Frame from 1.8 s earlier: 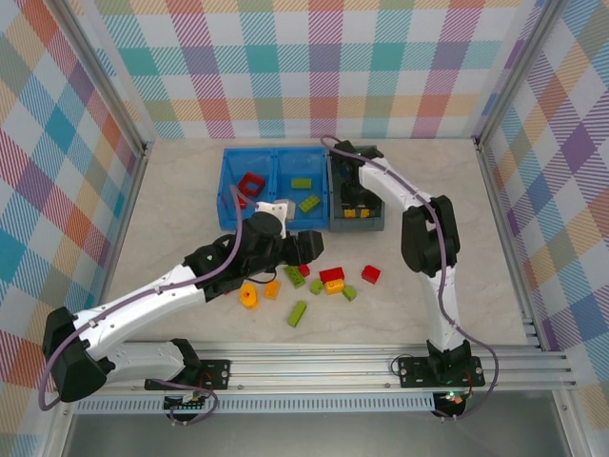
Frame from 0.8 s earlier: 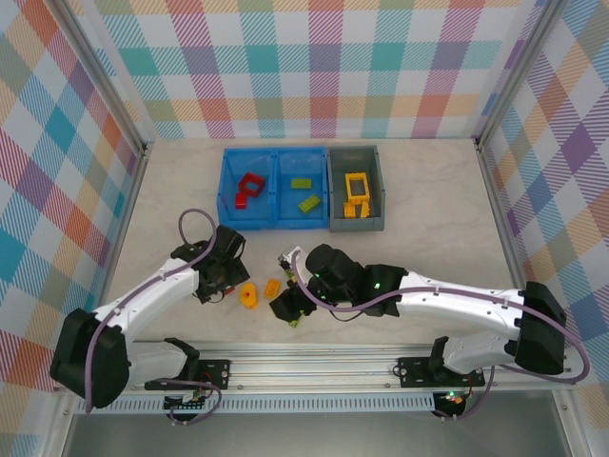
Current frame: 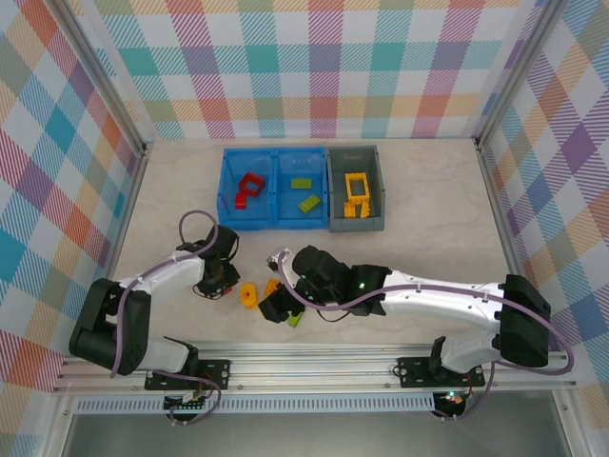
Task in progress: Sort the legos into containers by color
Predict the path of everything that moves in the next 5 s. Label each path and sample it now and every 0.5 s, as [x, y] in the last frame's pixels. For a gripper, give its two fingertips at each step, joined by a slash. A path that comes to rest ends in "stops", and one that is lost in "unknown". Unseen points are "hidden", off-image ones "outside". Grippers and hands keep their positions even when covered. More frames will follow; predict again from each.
red lego brick: [224, 285] hidden [246, 208] hidden hidden hidden [243, 212] [243, 212] hidden hidden hidden
long green lego brick: [297, 313] [297, 313] [297, 313] [297, 313] [297, 313] [297, 313] [297, 313] [300, 312] [299, 243] [295, 204] [290, 209]
robot's left gripper: [219, 288]/[227, 282] [232, 214]/[241, 210] [243, 207]/[253, 205] [235, 215]/[250, 214] [230, 193]/[249, 190] [247, 247]/[267, 245] [228, 286]/[247, 284] [233, 292]/[251, 291] [249, 263]/[267, 261] [264, 231]/[283, 228] [263, 231]/[283, 227]
robot's right gripper: [260, 306]/[277, 289] [262, 253]/[283, 242] [266, 227]/[287, 221] [266, 233]/[288, 227] [280, 239]/[302, 234] [296, 288]/[317, 282] [287, 311]/[310, 315] [296, 312]/[303, 314] [301, 234]/[308, 236] [287, 196]/[293, 197] [284, 203]/[298, 205]

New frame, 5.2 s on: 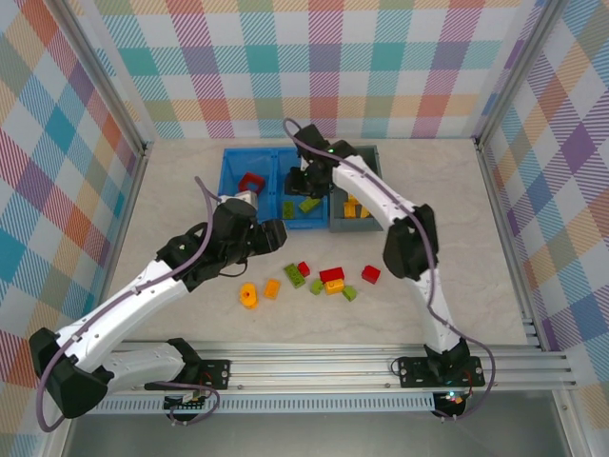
small red lego brick: [304, 269] [304, 269] hidden hidden hidden hidden hidden [250, 202] stops
robot's left gripper: [261, 234]/[281, 230] [295, 241]/[317, 240] [297, 254]/[314, 268] [297, 262]/[310, 278] [300, 270]/[306, 278] [270, 231]/[280, 235] [242, 200]/[252, 199] [242, 201]/[257, 198] [232, 193]/[251, 188] [183, 239]/[206, 229] [162, 281]/[183, 271]
robot's right gripper: [289, 192]/[303, 194] [346, 244]/[363, 245] [350, 259]/[368, 259] [354, 262]/[372, 262] [352, 264]/[370, 264] [333, 270]/[351, 266] [264, 266]/[283, 255] [256, 254]/[275, 244] [258, 271]/[278, 261] [233, 298]/[255, 291] [236, 297]/[258, 291]

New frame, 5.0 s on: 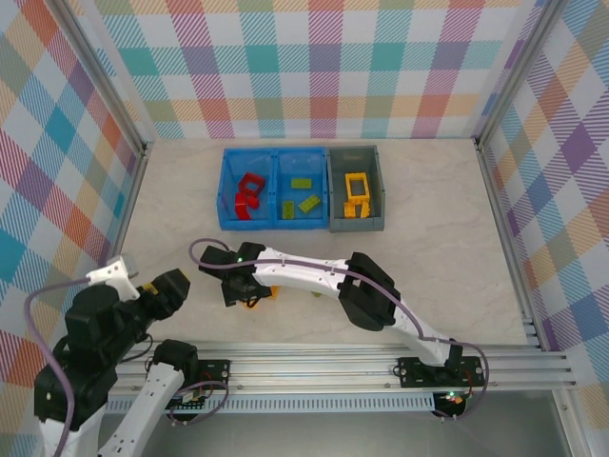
rounded orange lego: [248, 295] [249, 296] [254, 289] [345, 192] [345, 178] hidden [347, 180] [341, 189] stops
robot's left gripper: [162, 280]/[184, 270] [163, 324]/[180, 313] [178, 328]/[193, 317] [230, 259]/[244, 248] [323, 230]/[345, 230] [351, 216]/[374, 218] [336, 222]/[358, 224] [348, 244]/[371, 253] [362, 264]/[383, 275] [364, 272]/[377, 279] [321, 232]/[335, 236]
robot's right gripper: [236, 297]/[258, 291] [237, 297]/[256, 293] [245, 289]/[260, 285] [337, 186]/[352, 188] [339, 171]/[351, 174] [336, 173]/[348, 176] [337, 170]/[352, 174] [383, 170]/[406, 176] [416, 229]/[446, 232] [414, 241]/[441, 244] [374, 249]/[396, 245]

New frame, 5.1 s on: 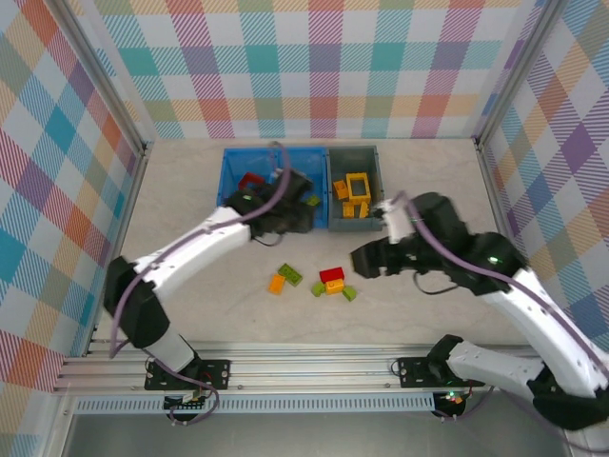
robot's left gripper: [293, 218]/[308, 219] [244, 214]/[257, 211] [244, 212]/[260, 207] [237, 204]/[257, 197] [260, 252]/[281, 253] [245, 281]/[266, 280] [198, 273]/[220, 267] [187, 272]/[209, 267] [192, 273]/[214, 269] [219, 267]/[242, 266] [297, 250]/[320, 253]
robot's right gripper: [351, 257]/[373, 248] [262, 279]/[283, 261] [256, 269]/[280, 252] [286, 268]/[311, 258] [327, 285]/[354, 285] [327, 288]/[353, 279] [271, 288]/[295, 285] [265, 286]/[287, 291] [272, 285]/[283, 287] [289, 257]/[301, 259] [353, 200]/[363, 203]

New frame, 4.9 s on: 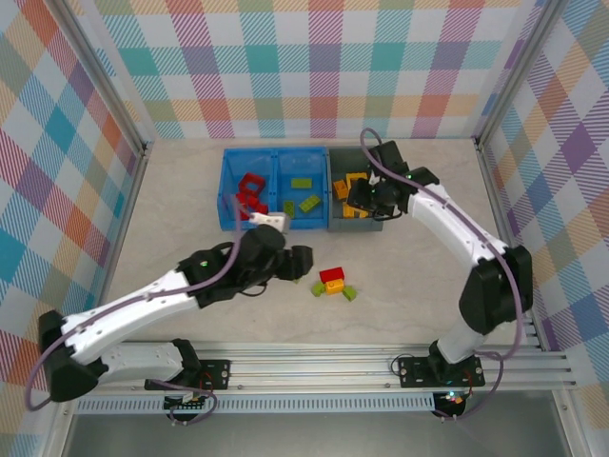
rectangular orange lego: hidden [348, 198] [341, 201] [339, 203] stops
robot's left gripper: [285, 252]/[308, 254] [323, 246]/[347, 250] [327, 245]/[351, 251] [319, 246]/[344, 251] [300, 264]/[326, 269] [304, 289]/[328, 288] [328, 302]/[352, 295] [347, 301]/[366, 291] [347, 295]/[356, 289] [346, 288]/[352, 285] [307, 210]/[313, 207]
robot's right gripper: [351, 201]/[363, 205] [340, 194]/[350, 198] [335, 199]/[347, 204] [338, 190]/[352, 195] [355, 211]/[373, 212] [381, 273]/[401, 276] [383, 274]/[403, 277] [394, 267]/[415, 270] [394, 265]/[416, 268] [391, 264]/[412, 265] [356, 259]/[374, 256]

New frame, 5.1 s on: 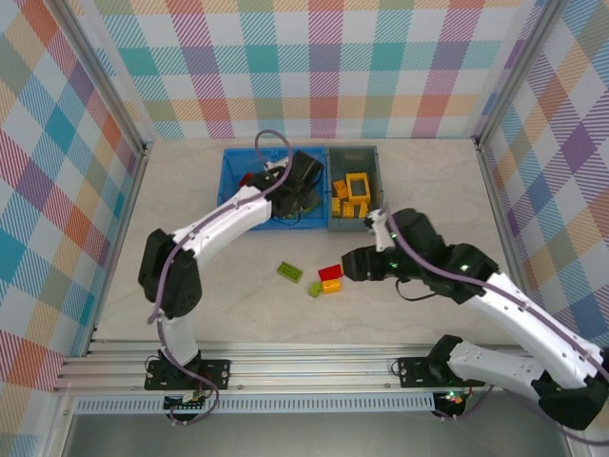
yellow lego brick: [331, 286] [331, 286] [331, 286] [331, 286] [331, 286] hidden hidden hidden [353, 193] [345, 173] [343, 172]
robot's left gripper: [299, 202]/[305, 199] [294, 193]/[300, 191] [290, 198]/[305, 193] [270, 187]/[289, 179] [255, 270]/[274, 267] [242, 275]/[260, 271] [244, 274]/[262, 271] [264, 270]/[282, 268] [335, 244]/[357, 251] [348, 225]/[371, 233] [348, 225]/[372, 234]
robot's right gripper: [343, 262]/[361, 257] [310, 258]/[331, 250] [313, 262]/[335, 255] [327, 268]/[351, 267] [327, 305]/[353, 299] [315, 295]/[340, 289] [319, 291]/[335, 286] [342, 269]/[358, 267] [345, 180]/[359, 184] [336, 162]/[349, 168] [334, 169]/[349, 176]

